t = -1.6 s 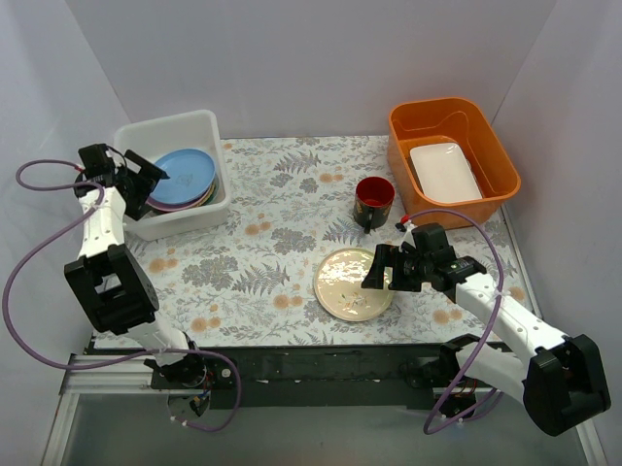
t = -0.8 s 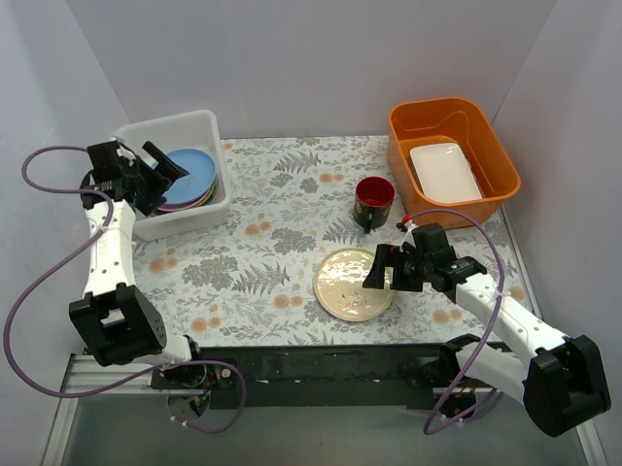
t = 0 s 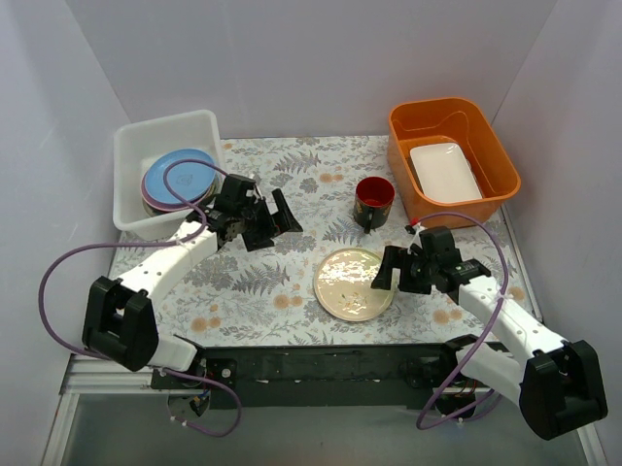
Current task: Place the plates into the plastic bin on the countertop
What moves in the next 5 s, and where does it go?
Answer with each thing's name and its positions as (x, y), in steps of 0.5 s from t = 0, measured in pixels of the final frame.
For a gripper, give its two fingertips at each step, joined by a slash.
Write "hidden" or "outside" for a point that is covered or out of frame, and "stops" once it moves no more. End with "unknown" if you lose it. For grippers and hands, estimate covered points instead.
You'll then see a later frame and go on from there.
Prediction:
robot's left gripper: (273, 243)/(301, 228) (302, 271)/(332, 261) (304, 280)/(333, 270) (302, 287)/(330, 275) (312, 289)/(338, 277) (311, 292)/(334, 279) (314, 292)/(333, 279) (315, 292)/(331, 280) (320, 292)/(332, 282) (323, 291)/(325, 289) (322, 292)/(325, 290)
robot's right gripper: (373, 284)/(399, 288) (377, 292)/(403, 296) (381, 291)/(401, 294) (389, 292)/(395, 294) stops

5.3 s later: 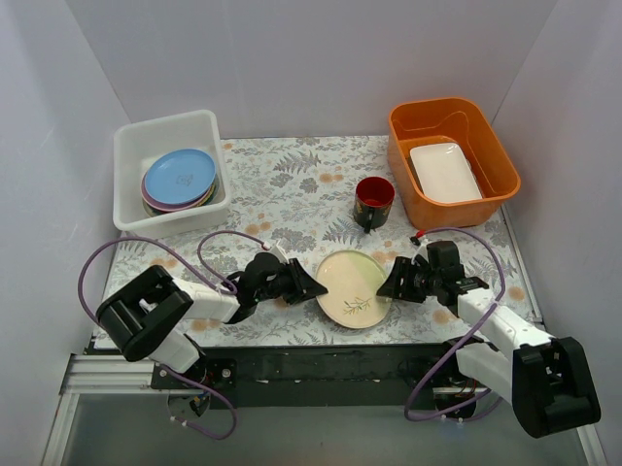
cream and green plate with sprig pattern: (354, 289) (348, 285) (348, 278) (340, 255) (320, 236) (300, 217) (277, 198) (241, 181) (212, 172) (189, 164) (179, 168)
robot's left gripper: (324, 290)/(326, 289) (316, 288)/(318, 287) (320, 279)/(323, 278) (312, 257)/(315, 255) (299, 232)/(302, 231) (275, 226)/(278, 223) (251, 206)/(253, 203) (215, 190)/(216, 187) (185, 183)/(186, 179) (164, 182)/(164, 178) (160, 185)/(160, 180)

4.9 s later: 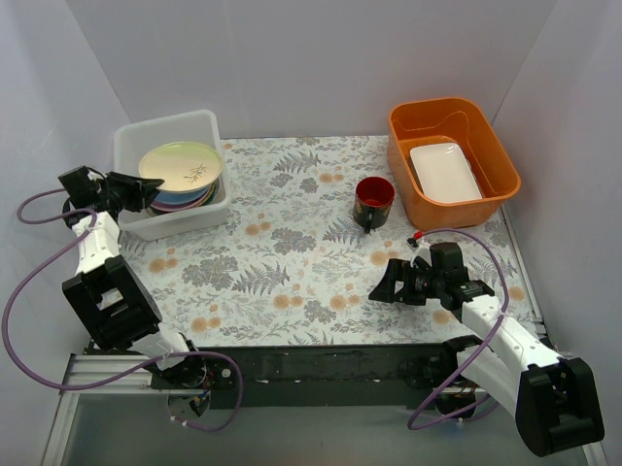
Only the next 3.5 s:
cream and green plate with sprig pattern: (180, 167) (177, 174) (175, 178) stops
robot's left gripper: (161, 184)/(161, 180) (159, 189)/(159, 184) (146, 200)/(152, 168) (134, 206)/(146, 175) (165, 193)/(186, 167) (204, 210)/(233, 192) (254, 246)/(288, 240) (262, 268)/(297, 264)
robot's right gripper: (370, 295)/(391, 297) (370, 297)/(391, 299) (368, 296)/(390, 298) (369, 295)/(390, 297) (370, 295)/(392, 298) (373, 298)/(395, 301) (379, 287)/(404, 290) (383, 275)/(410, 276)

